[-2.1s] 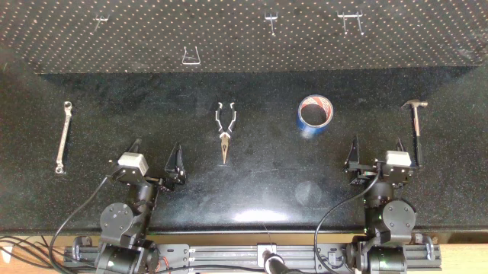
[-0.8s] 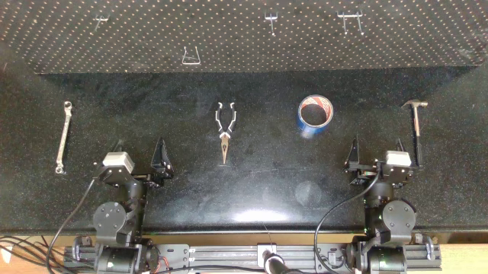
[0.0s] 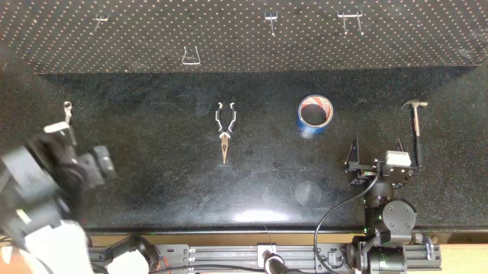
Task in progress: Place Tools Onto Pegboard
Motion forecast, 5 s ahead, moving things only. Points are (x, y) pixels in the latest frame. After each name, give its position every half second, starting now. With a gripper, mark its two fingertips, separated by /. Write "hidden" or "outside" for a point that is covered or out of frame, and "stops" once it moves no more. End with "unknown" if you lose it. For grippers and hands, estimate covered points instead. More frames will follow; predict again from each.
silver ring wrench: (64, 137) (64, 137) (64, 137) (64, 137) (64, 137) (65, 137) (67, 137) (69, 137) (74, 131) (80, 117) (87, 103)
robot's left gripper: (57, 166)/(101, 151) (37, 155)/(76, 151) (36, 151)/(73, 149) (37, 147)/(75, 145) (44, 145)/(81, 144) (49, 148)/(85, 147) (50, 145)/(86, 144) (68, 145)/(69, 145) (68, 145)/(68, 145) (71, 127)/(72, 127) (86, 112)/(87, 112)

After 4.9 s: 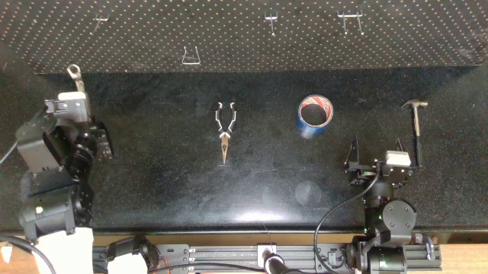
silver ring wrench: (85, 106) (92, 91) (97, 81) (100, 74) (101, 71) (99, 70) (103, 75) (107, 76) (103, 73) (105, 71) (106, 68)
robot's left gripper: (87, 116)/(88, 116) (89, 98)/(90, 98) (104, 91)/(105, 91) (101, 82)/(101, 82) (100, 78)/(101, 78) (102, 81)/(103, 81) (102, 87)/(103, 87) (106, 87)/(107, 87) (102, 83)/(103, 83) (108, 83)/(108, 83) (107, 78)/(108, 78)

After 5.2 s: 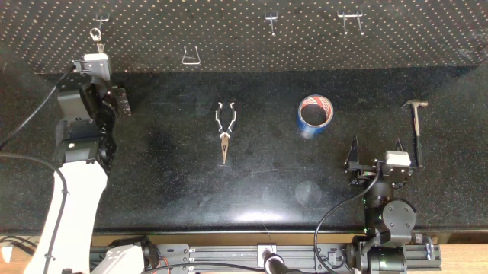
silver ring wrench: (106, 67) (110, 65) (113, 63) (111, 62) (108, 60) (113, 50) (116, 44) stops
robot's left gripper: (108, 77)/(109, 77) (108, 75)/(109, 75) (117, 71)/(117, 71) (113, 72)/(114, 72) (109, 72)/(110, 72) (93, 70)/(123, 68) (103, 94)/(144, 89) (139, 171)/(173, 158) (188, 144)/(227, 145) (200, 137)/(236, 138) (205, 125)/(240, 126)

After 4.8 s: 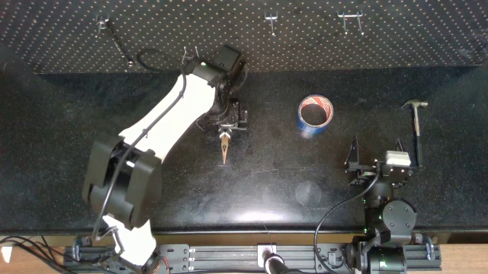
black and white needle-nose pliers: (225, 130) (225, 130) (225, 130) (225, 130) (225, 130) (226, 129) (224, 125) (217, 105) (203, 78) (187, 50) (179, 34)
robot's left gripper: (206, 125)/(241, 125) (205, 129)/(240, 130) (208, 126)/(242, 128) (209, 125)/(243, 124) (217, 124)/(238, 124) (220, 124)/(237, 124) (220, 124)/(237, 124) (211, 99)/(231, 98) (170, 63)/(194, 58) (157, 35)/(181, 31) (168, 23)/(190, 18)

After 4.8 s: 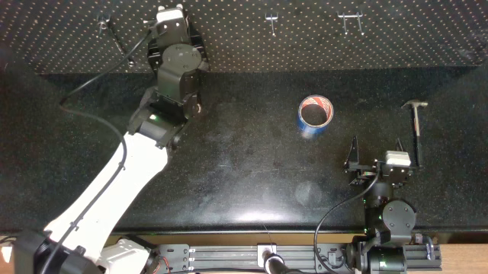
black and white needle-nose pliers: (178, 33) (180, 35) (183, 35) (186, 35) (188, 38) (185, 43) hidden hidden hidden (188, 57) (188, 57)
robot's left gripper: (166, 26)/(189, 21) (169, 32)/(191, 27) (176, 30)/(198, 25) (176, 28)/(197, 23) (180, 32)/(200, 28) (175, 39)/(195, 34) (178, 46)/(198, 42) (172, 46)/(203, 40) (149, 60)/(191, 55) (117, 125)/(156, 125) (126, 139)/(163, 139)

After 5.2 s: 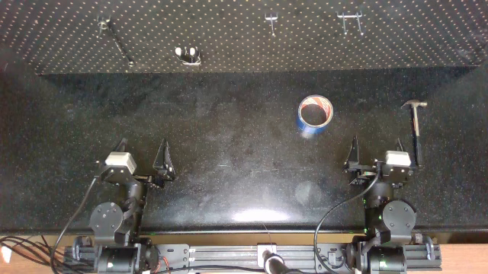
robot's right gripper: (353, 136)/(393, 139) (353, 136)/(393, 139) (353, 136)/(393, 139) (353, 136)/(393, 139) (344, 120)/(383, 120) (308, 118)/(340, 122) (292, 116)/(325, 115) (287, 110)/(318, 105) (285, 116)/(314, 110) (288, 120)/(304, 117) (289, 120)/(304, 117)

